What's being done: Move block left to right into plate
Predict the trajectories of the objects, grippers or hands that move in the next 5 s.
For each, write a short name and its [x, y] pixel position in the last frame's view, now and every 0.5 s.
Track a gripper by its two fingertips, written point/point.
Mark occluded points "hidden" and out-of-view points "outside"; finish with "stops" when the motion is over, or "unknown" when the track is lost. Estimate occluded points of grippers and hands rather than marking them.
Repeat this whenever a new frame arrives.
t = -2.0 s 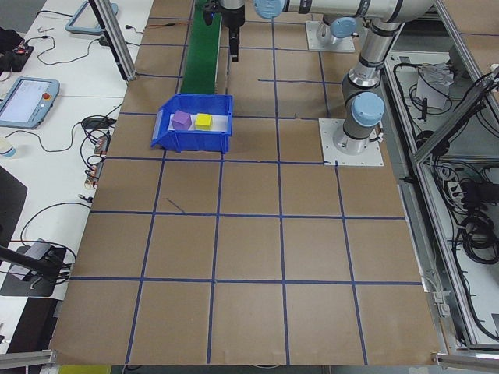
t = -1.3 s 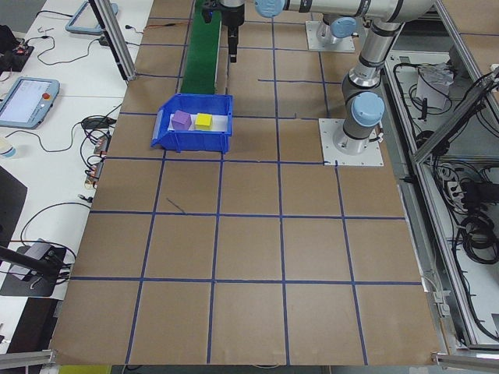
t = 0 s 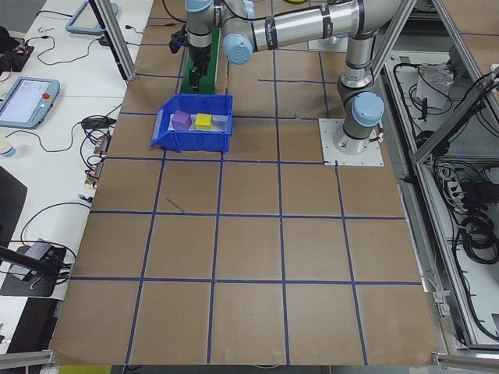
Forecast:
yellow block: [203, 122] [203, 122] [203, 122] [203, 122] [203, 122] [203, 114] [200, 92] [199, 72] [202, 61] [199, 69] [197, 77]
robot's left gripper: [197, 90]/[204, 75] [193, 103]/[202, 88] [194, 112]/[203, 97] [197, 120]/[205, 105] [198, 126]/[205, 112] [201, 125]/[204, 120] [192, 106]/[195, 100] [200, 63]/[202, 57] [200, 62]/[201, 56] [194, 77]/[197, 62] [194, 78]/[198, 62]

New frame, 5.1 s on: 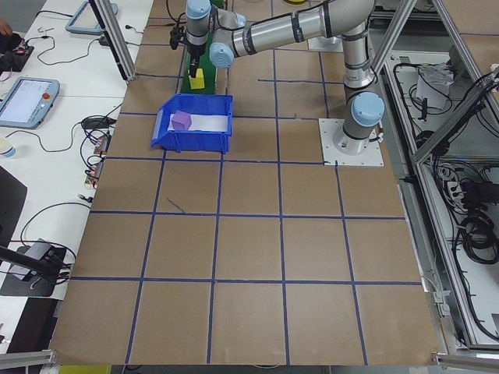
yellow block: [196, 79] [197, 74] [198, 69] [198, 64] [199, 59] [199, 55] [200, 50] [201, 46] [202, 43] [202, 40] hidden
purple block: [181, 121] [181, 121] [181, 121] [181, 121] [181, 121] [181, 121] [181, 121] [181, 121] [182, 121] [182, 117] [178, 104]
robot's left gripper: [193, 76]/[197, 60] [189, 68]/[192, 51] [178, 84]/[184, 66] [166, 102]/[177, 86] [160, 114]/[174, 101] [168, 125]/[182, 112] [170, 125]/[183, 112] [175, 126]/[187, 113] [178, 127]/[190, 112] [180, 125]/[188, 116] [178, 120]/[184, 113]

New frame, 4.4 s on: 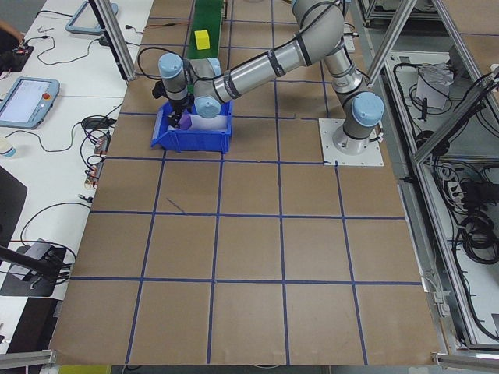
yellow block: [202, 40] hidden hidden [203, 28] hidden hidden hidden hidden hidden hidden hidden
purple block: [182, 121] [179, 107] [175, 93] [183, 60] [193, 69] [203, 77] [206, 75] [206, 70] [206, 66] [207, 61] [207, 56]
robot's left gripper: [179, 126]/[188, 115] [179, 123]/[185, 116] [175, 96]/[181, 89] [186, 61]/[190, 54] [194, 66]/[198, 58] [198, 75]/[205, 61] [194, 68]/[202, 53] [204, 53]/[212, 38] [221, 59]/[226, 44] [225, 67]/[230, 52] [227, 68]/[229, 52]
robot's right gripper: outside outside outside outside outside outside [203, 1]/outside [203, 3]/outside [204, 6]/[204, 3] [207, 10]/[207, 9] [211, 2]/[210, 1]

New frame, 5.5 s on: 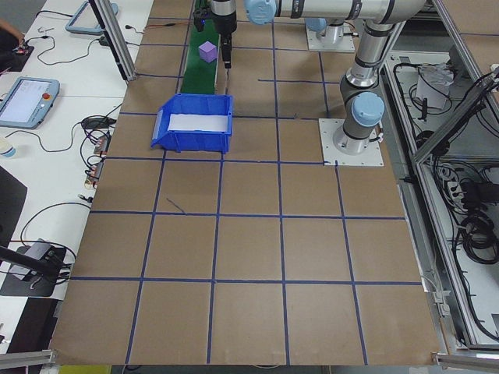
purple block: [207, 51] [208, 48] [209, 44] [209, 40] [210, 36] [210, 32] [211, 28] [211, 24] [211, 21] hidden hidden
robot's right gripper: outside outside outside outside outside outside outside outside [203, 1]/outside [205, 8]/[213, 6] [207, 15]/[213, 13]

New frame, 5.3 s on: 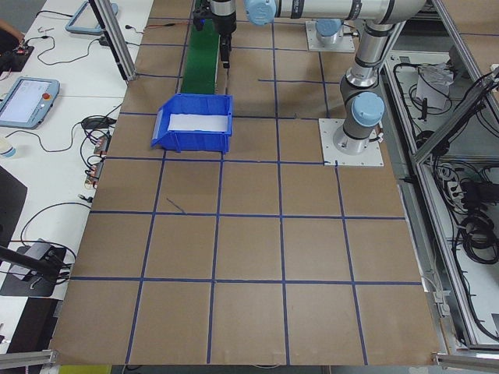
robot's right gripper: [210, 17]/[213, 16] [215, 11]/[216, 9] outside outside outside outside outside outside outside outside outside

